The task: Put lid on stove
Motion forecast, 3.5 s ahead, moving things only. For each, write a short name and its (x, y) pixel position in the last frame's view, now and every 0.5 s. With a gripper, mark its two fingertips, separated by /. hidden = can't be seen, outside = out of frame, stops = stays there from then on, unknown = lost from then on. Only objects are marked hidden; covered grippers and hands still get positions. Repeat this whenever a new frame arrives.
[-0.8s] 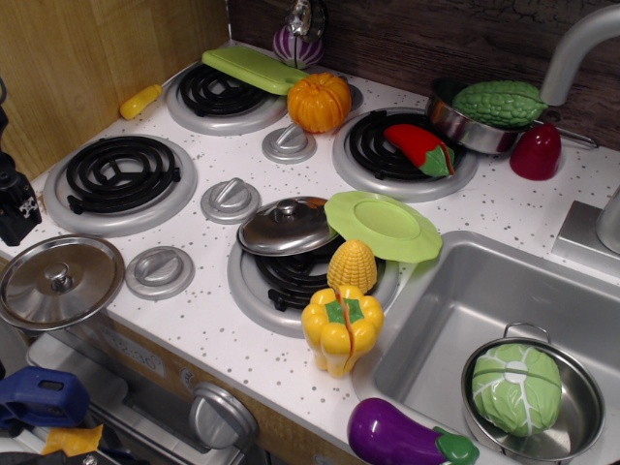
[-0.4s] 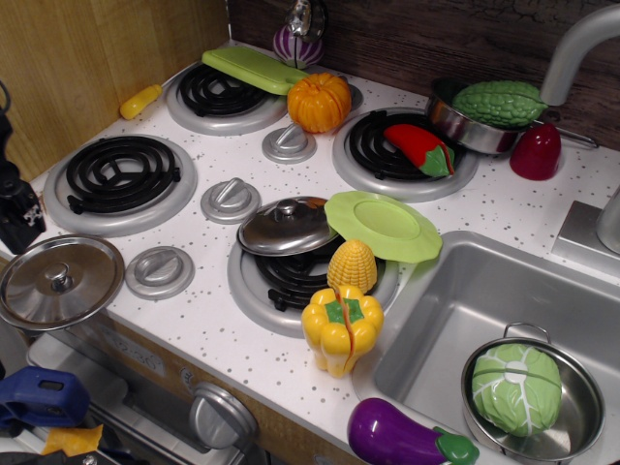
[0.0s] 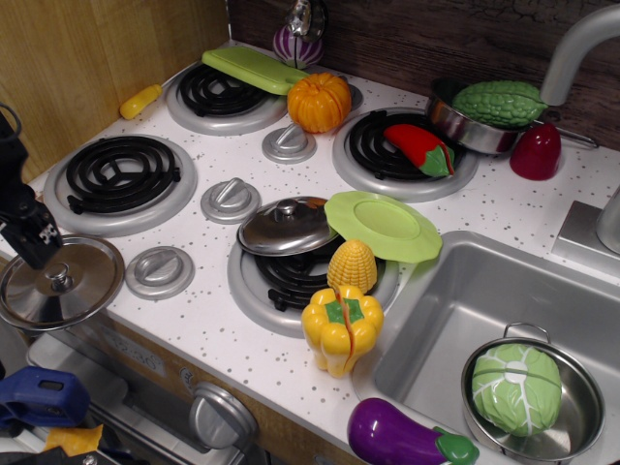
large round steel lid: (61, 282) (61, 282) (61, 282) (62, 283) (50, 276) (47, 204) (74, 168) (99, 154)
black robot gripper: (40, 267)/(25, 255) (58, 281)/(44, 269) (69, 291)/(53, 279) (71, 294)/(57, 285) (62, 289)/(47, 280) (58, 218)/(44, 209) (81, 183)/(69, 174) (105, 170)/(93, 162)

